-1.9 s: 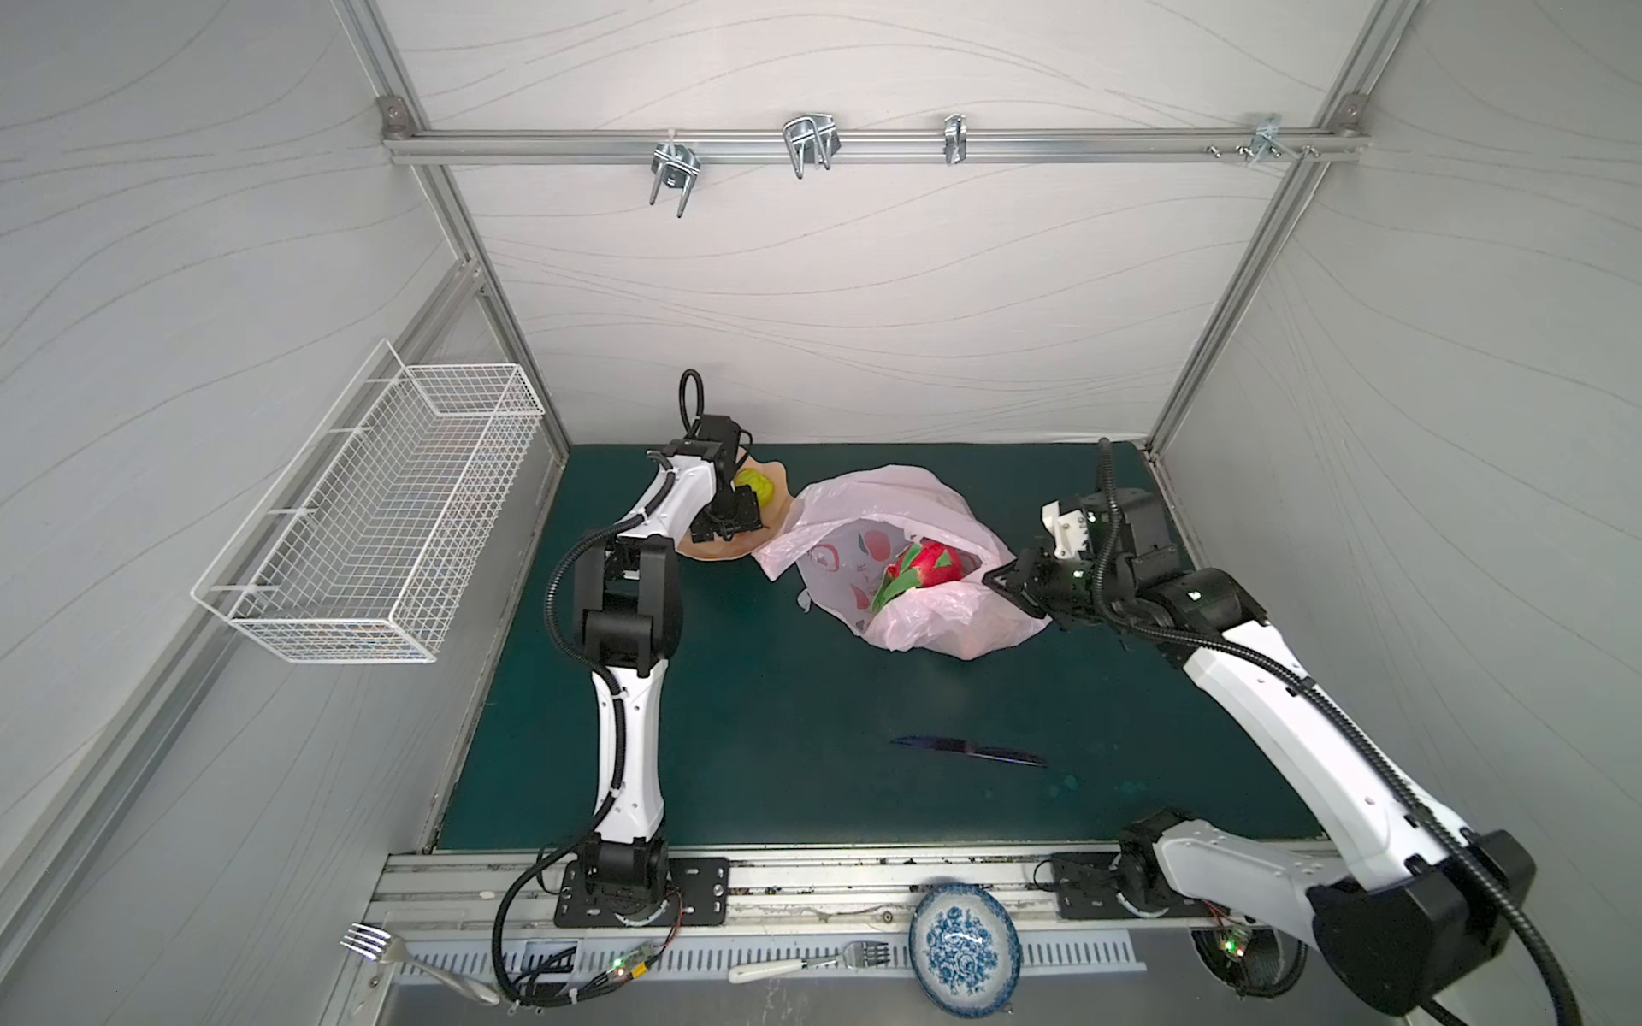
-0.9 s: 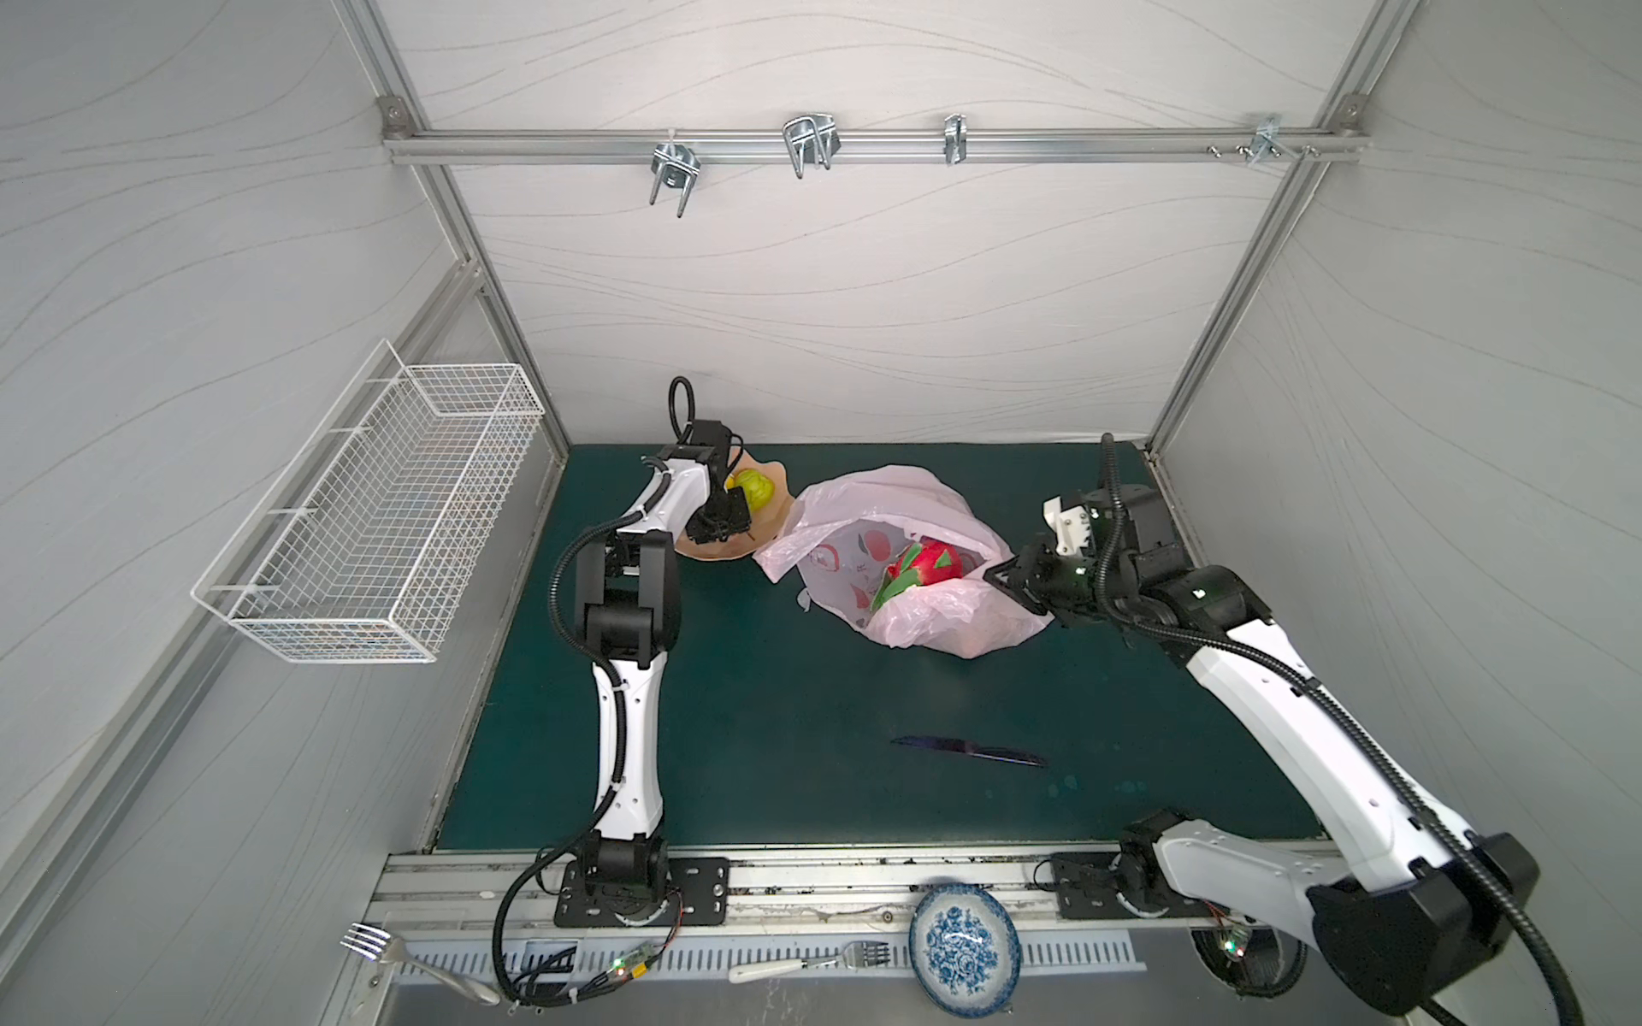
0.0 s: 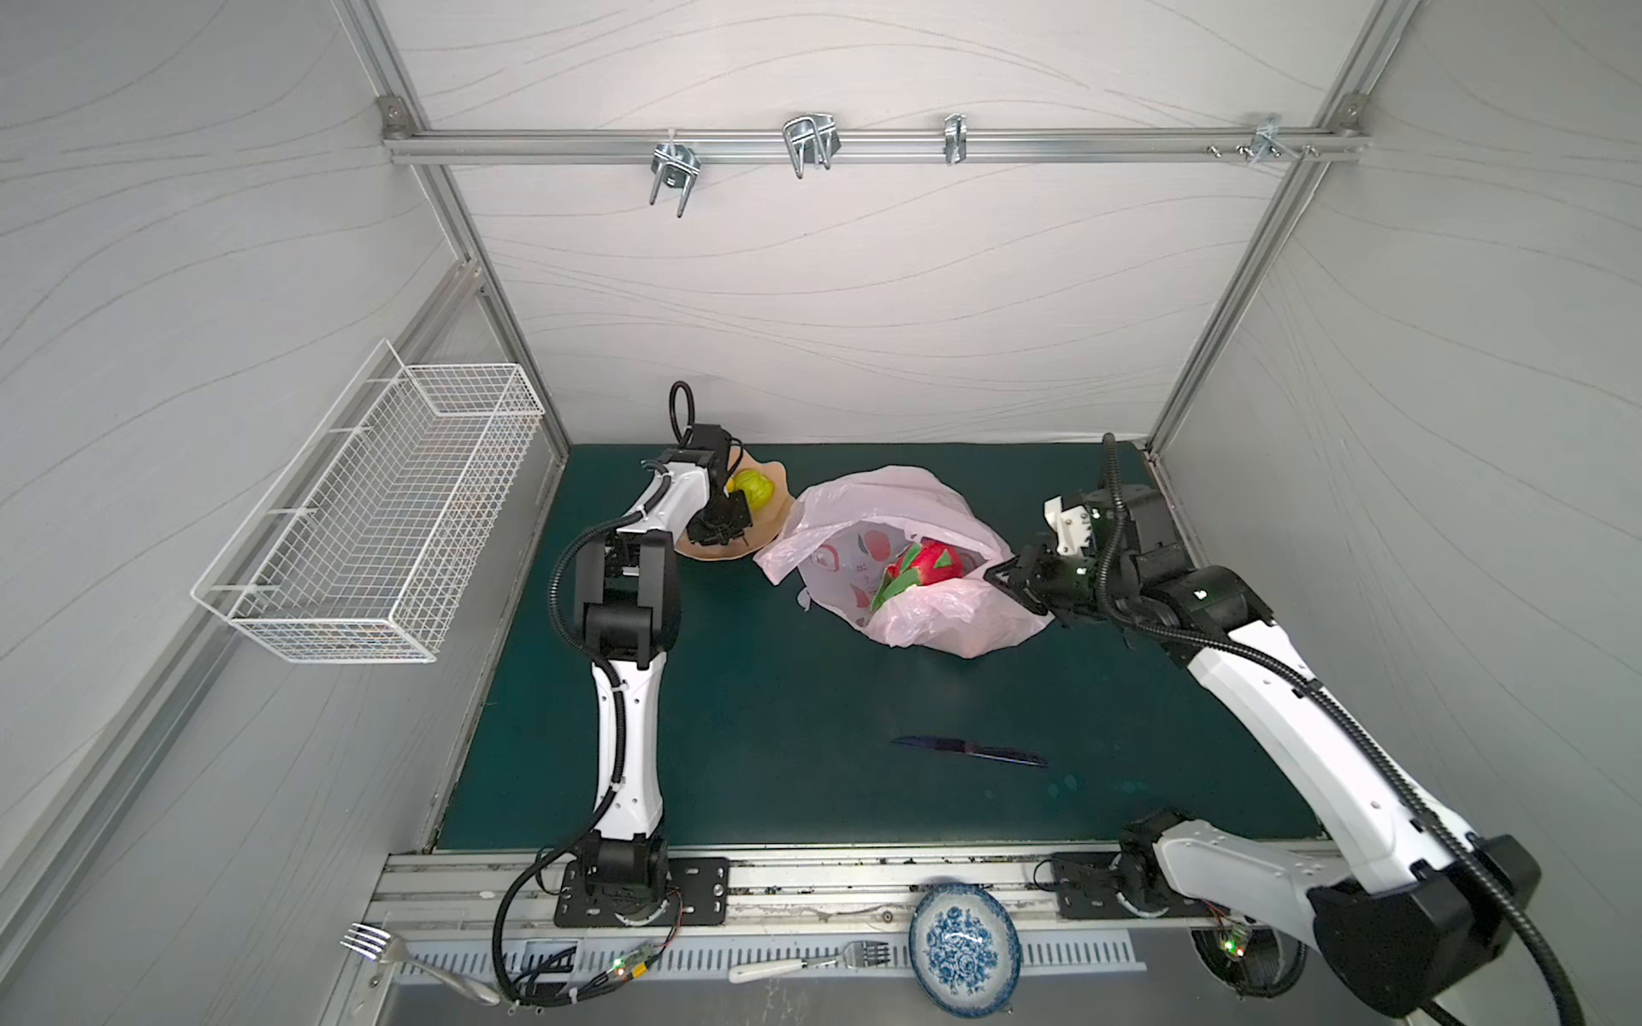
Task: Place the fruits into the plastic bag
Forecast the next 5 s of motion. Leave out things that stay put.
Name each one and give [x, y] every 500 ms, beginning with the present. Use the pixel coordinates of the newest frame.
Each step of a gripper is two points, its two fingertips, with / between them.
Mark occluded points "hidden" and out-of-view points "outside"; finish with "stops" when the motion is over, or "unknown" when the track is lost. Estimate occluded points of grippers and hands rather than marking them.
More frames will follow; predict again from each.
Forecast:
robot's left gripper: [724, 539]/[735, 536] [710, 534]/[745, 522] [703, 530]/[738, 515] [704, 531]/[721, 522] [702, 537]/[720, 529] [699, 519]/[718, 511] [692, 496]/[713, 487] [761, 581]/[783, 580] [817, 602]/[838, 611] [836, 603]/[853, 616] [855, 586]/[871, 600]

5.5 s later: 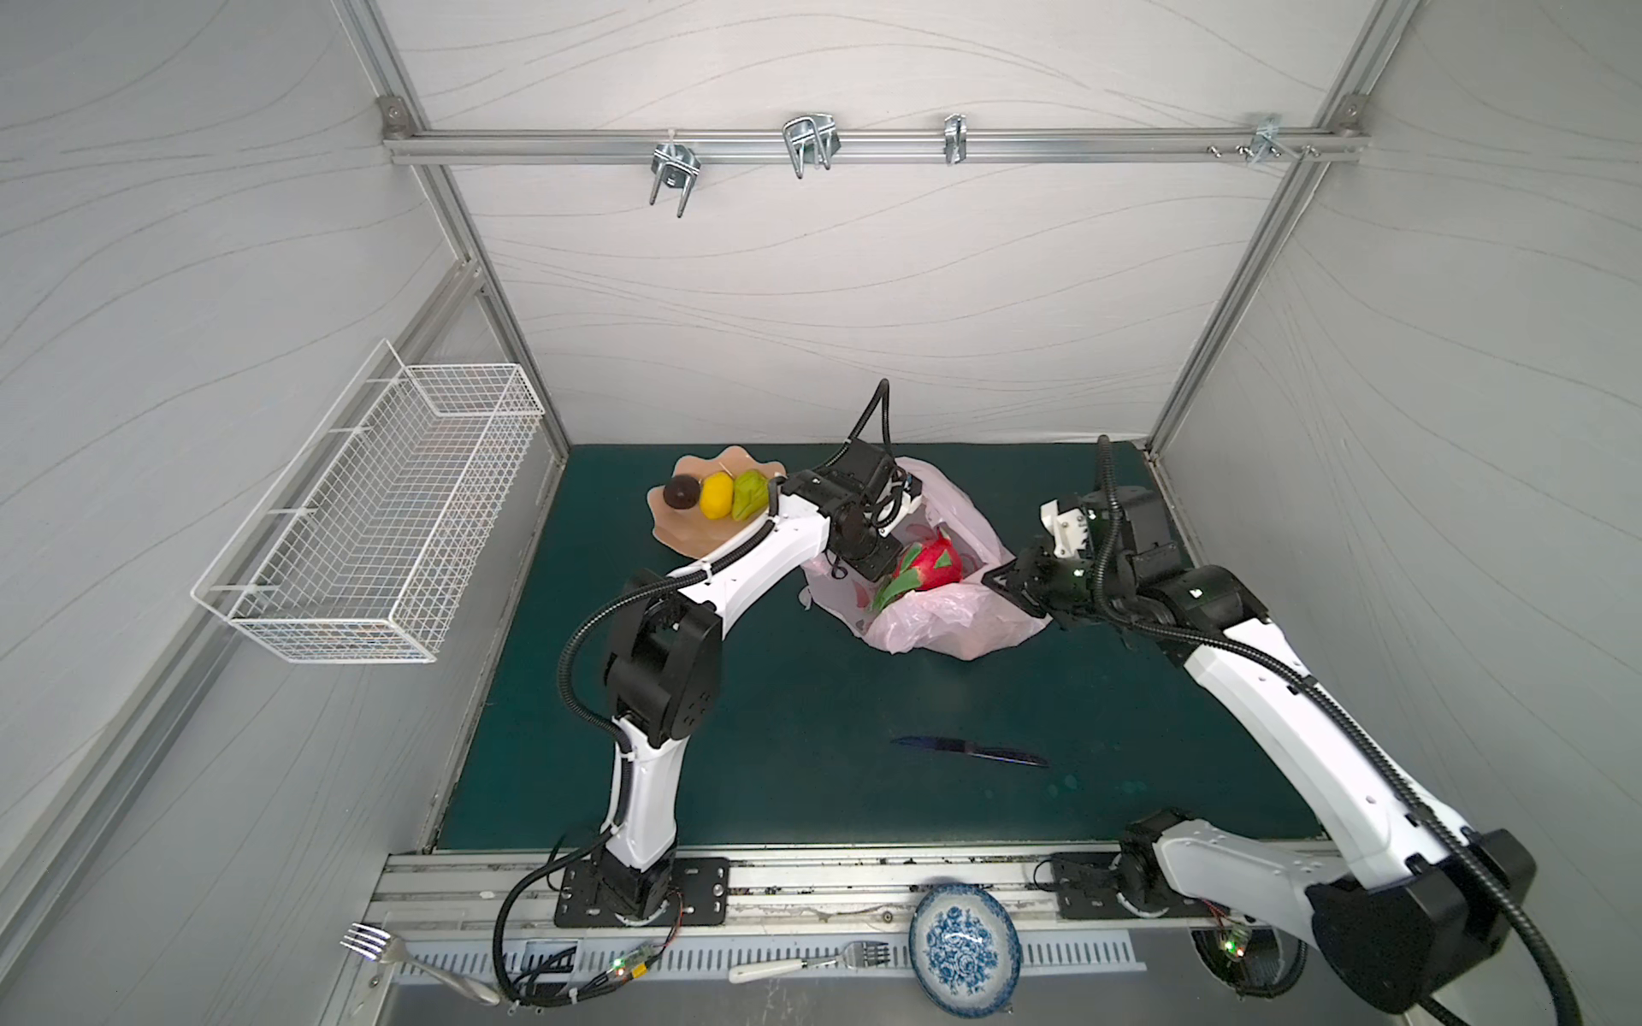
robot's left gripper: [876, 555]/[892, 568] [911, 542]/[928, 551] [934, 545]/[952, 550] [922, 554]/[959, 559] [901, 526]/[938, 534] [854, 533]/[890, 541] [743, 495]/[797, 492] [669, 496]/[733, 484] [679, 491]/[738, 479] [704, 473]/[752, 464] [728, 479]/[773, 478]

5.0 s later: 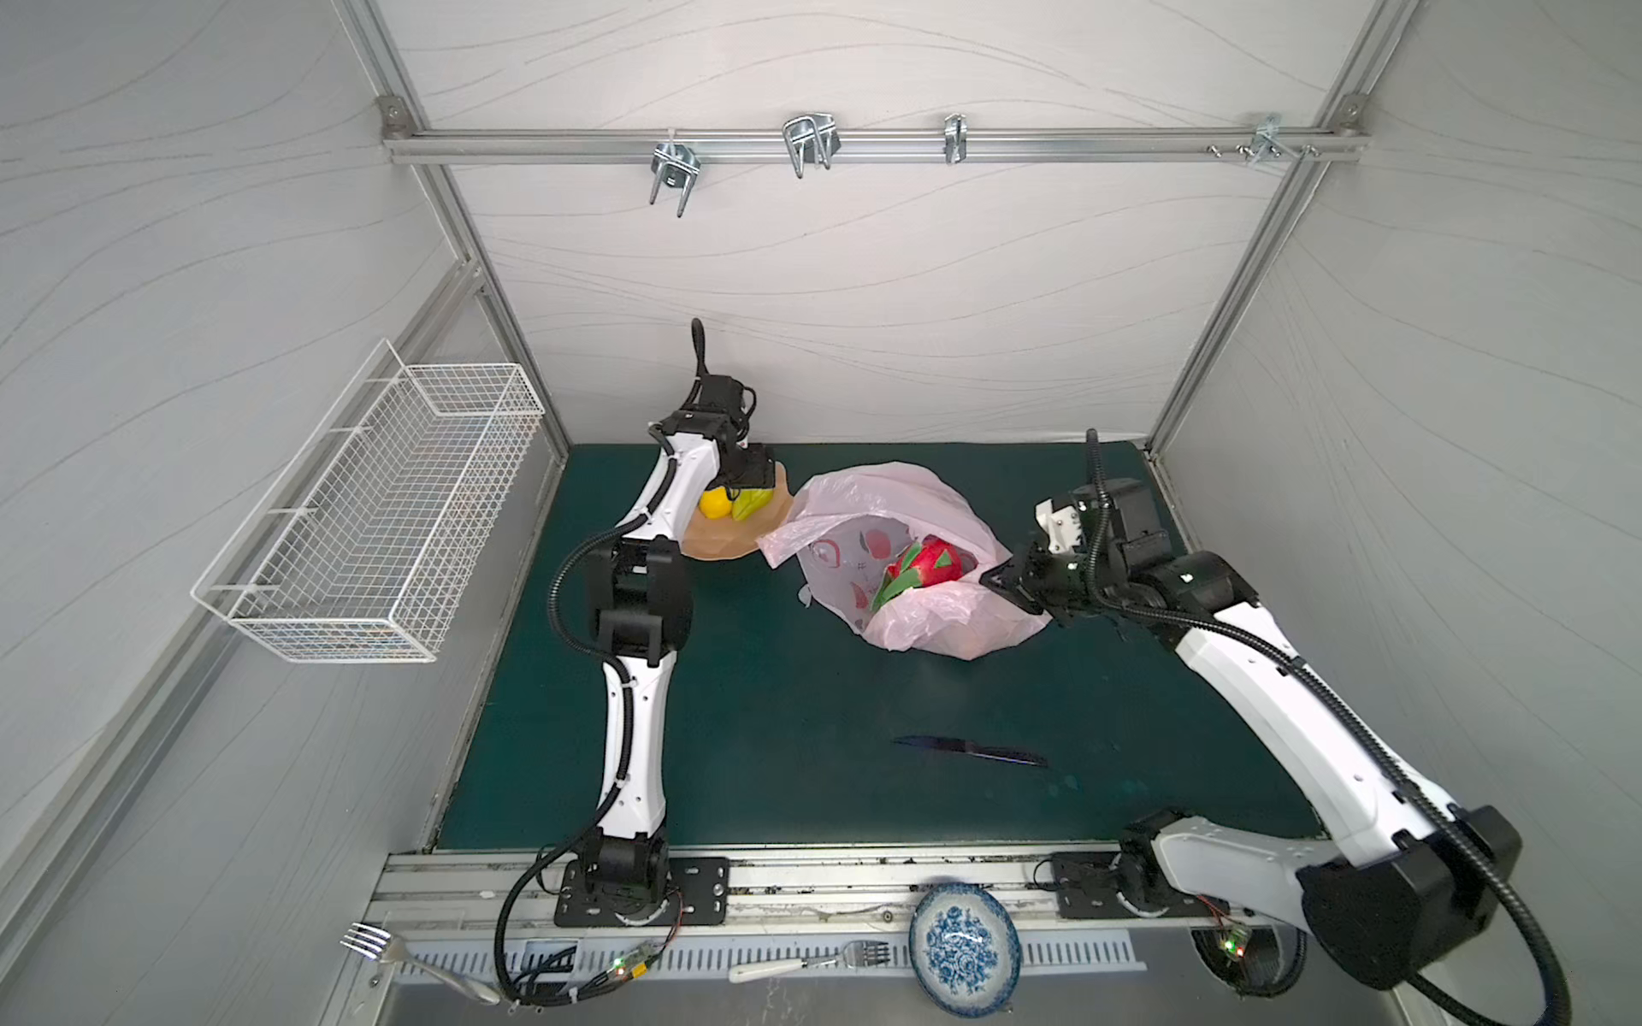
green pear: [752, 498] [749, 507] [746, 515] [741, 527] [734, 534] [731, 536] [731, 536] [731, 536] [731, 530] [733, 522] [758, 553]
robot's left gripper: [728, 479]/[773, 478] [733, 483]/[776, 488] [732, 490]/[773, 497] [740, 500]/[758, 502] [745, 500]/[754, 501] [723, 501]/[761, 500] [713, 515]/[754, 513] [717, 528]/[751, 526] [724, 524]/[747, 523] [716, 491]/[739, 489] [715, 503]/[739, 501]

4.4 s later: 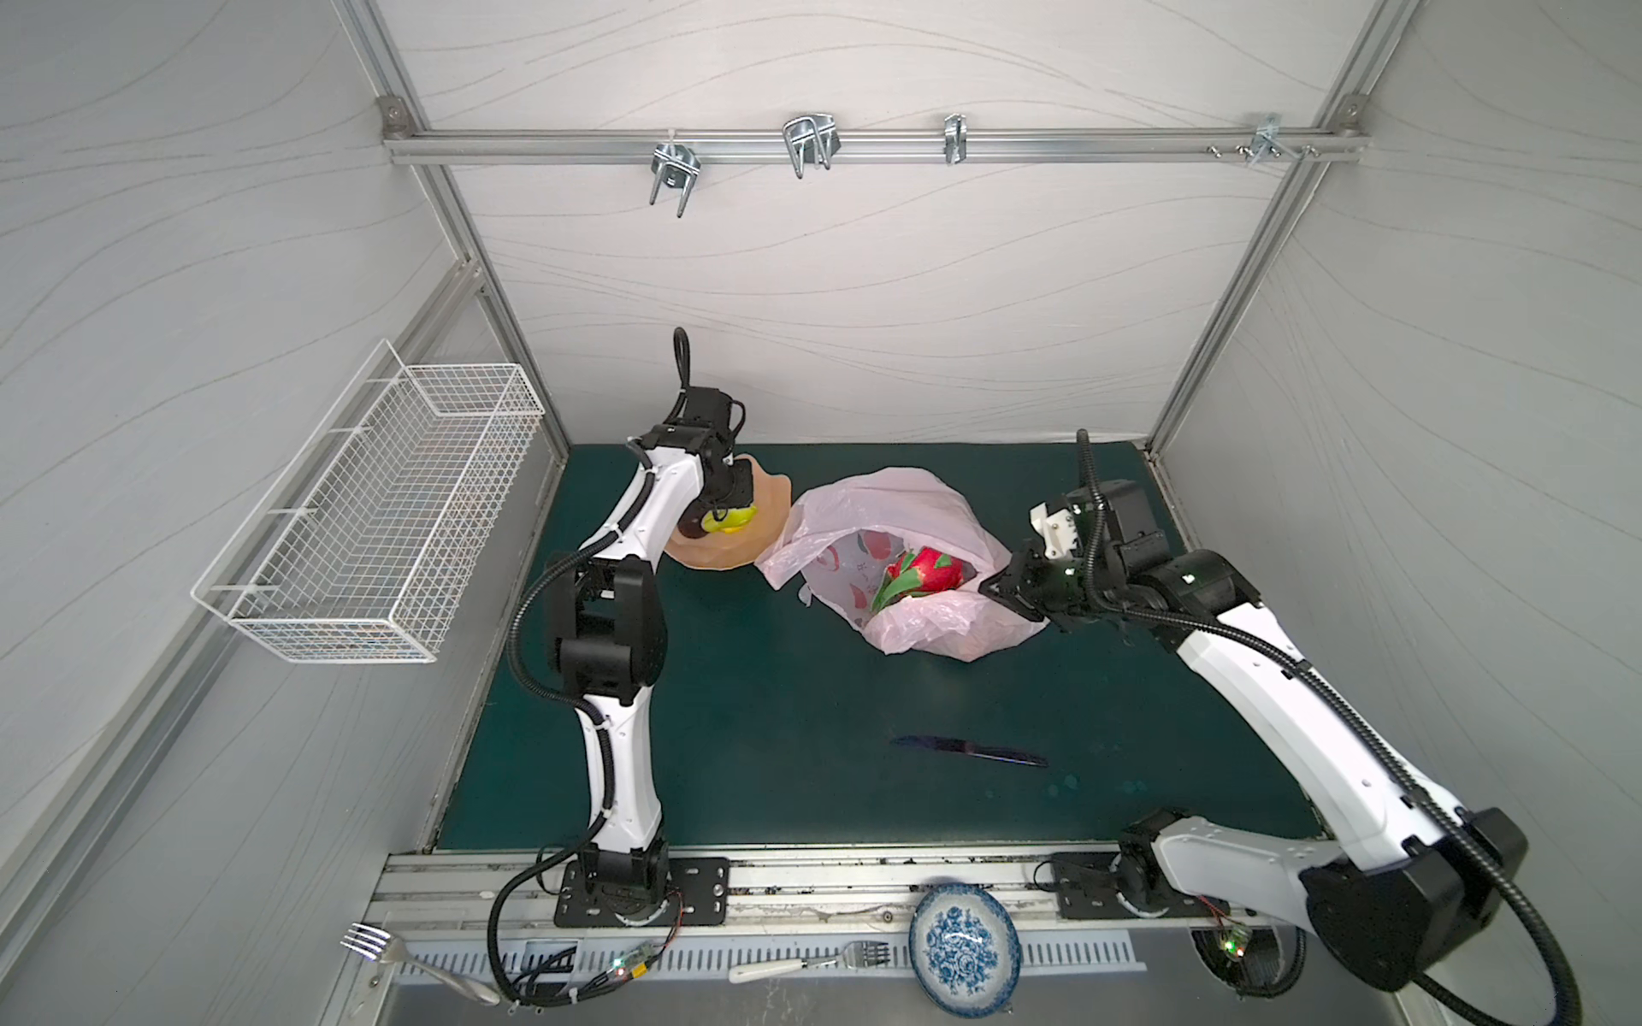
green pear: [729, 516] [753, 547] [778, 579] [803, 614] [822, 628] [842, 595] [861, 567] [877, 551] [897, 532] [923, 532] [933, 542]
pink plastic bag: [900, 564] [902, 564] [905, 564] [907, 564] [908, 564] [910, 562] [914, 560] [919, 557] [925, 552] [930, 556] [935, 563]
robot's left gripper: [718, 499]/[741, 497] [712, 491]/[736, 488] [760, 562]/[783, 566] [791, 604]/[811, 616] [819, 609]/[835, 623] [842, 580]/[858, 593] [851, 550]/[867, 562] [873, 539]/[890, 547] [888, 518]/[906, 520] [919, 519]/[936, 517] [923, 537]/[959, 533]

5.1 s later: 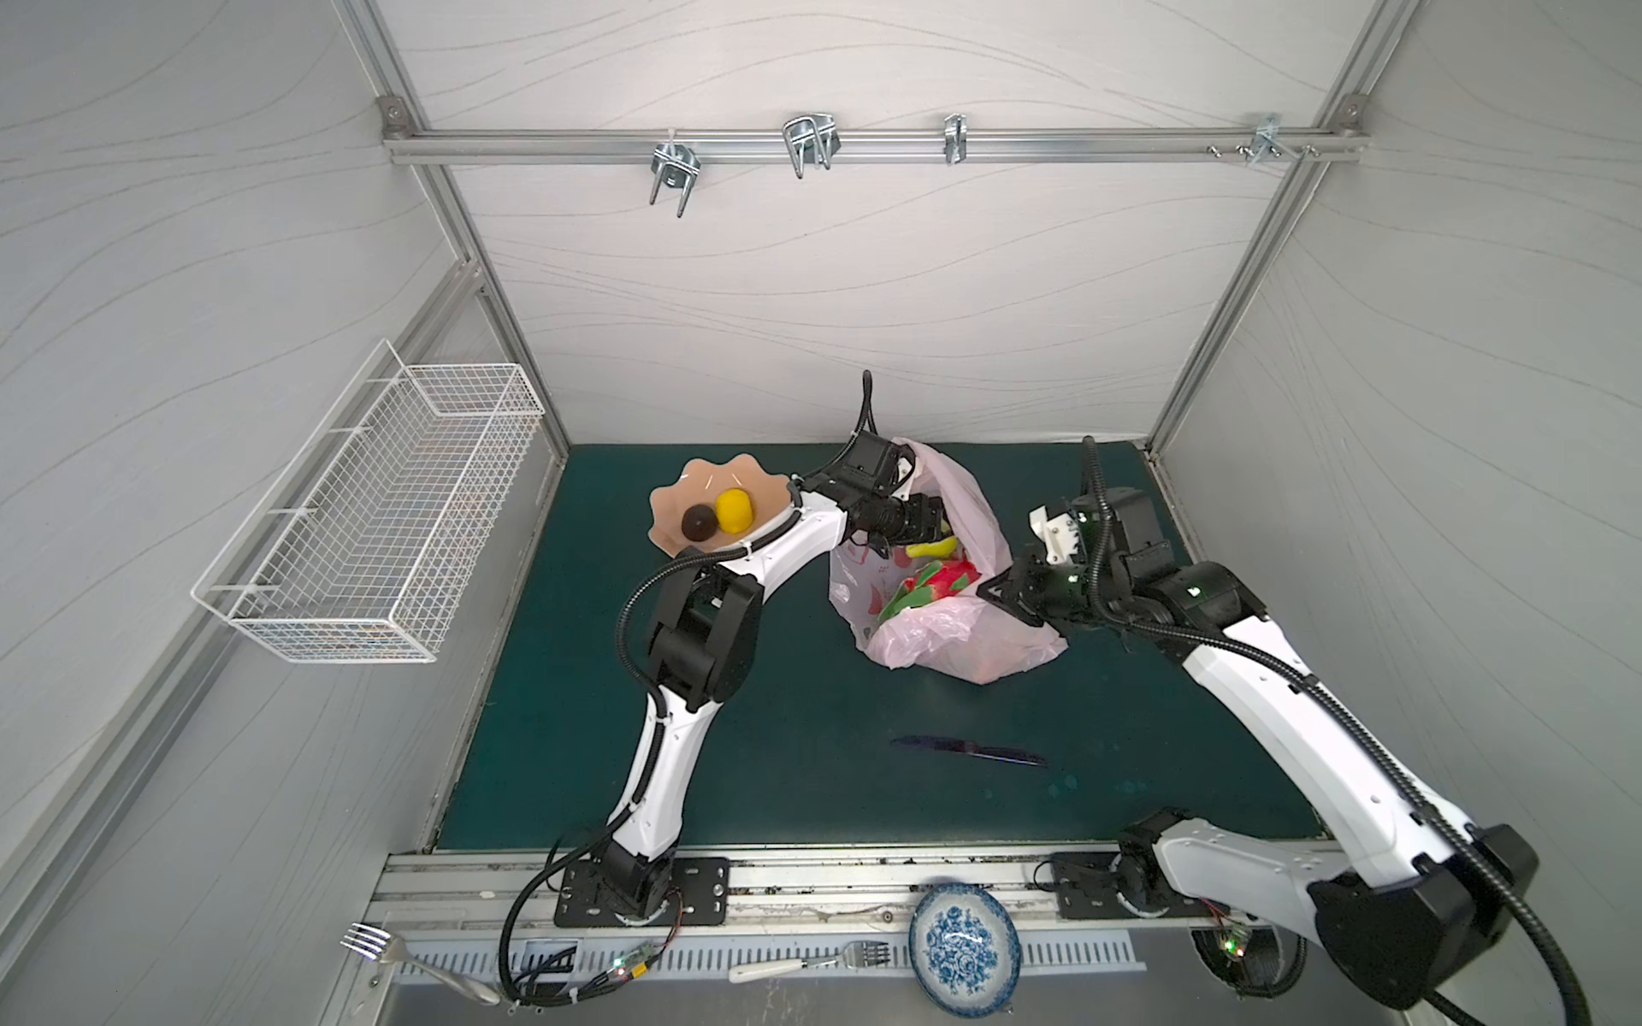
robot's left gripper: [921, 536]/[958, 531] [899, 505]/[938, 503] [847, 547]/[888, 554] [765, 545]/[818, 547] [689, 545]/[755, 537] [700, 529]/[760, 528] [709, 507]/[760, 508] [709, 506]/[756, 507] [713, 513]/[752, 514] [719, 516]/[748, 516] [708, 479]/[739, 477]

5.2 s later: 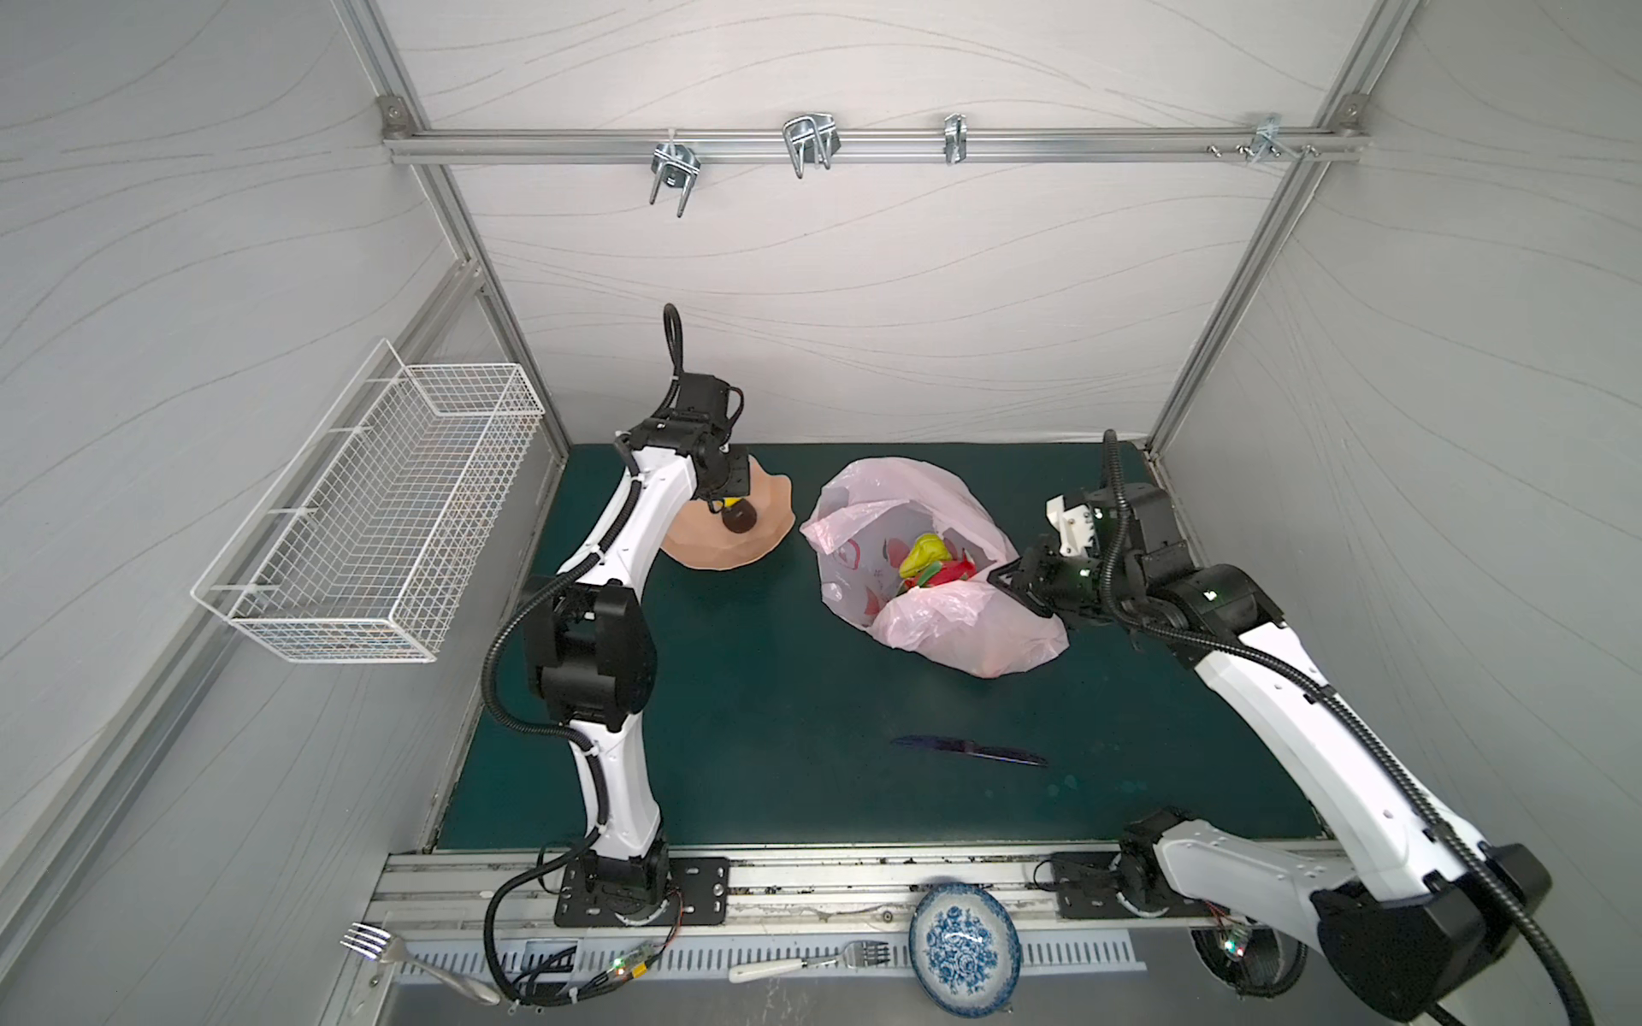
yellow lemon: [723, 490] [765, 549] [800, 616] [823, 619] [847, 591] [869, 575] [890, 567] [911, 559] [947, 564] [960, 582] [950, 621]
robot's left gripper: [709, 483]/[739, 481] [740, 552]/[771, 557] [773, 625]/[800, 643] [805, 620]/[827, 642] [827, 589]/[846, 611] [847, 565]/[866, 587] [861, 574]/[880, 596] [894, 558]/[915, 575] [928, 566]/[951, 580] [936, 581]/[970, 598] [912, 559]/[959, 575]

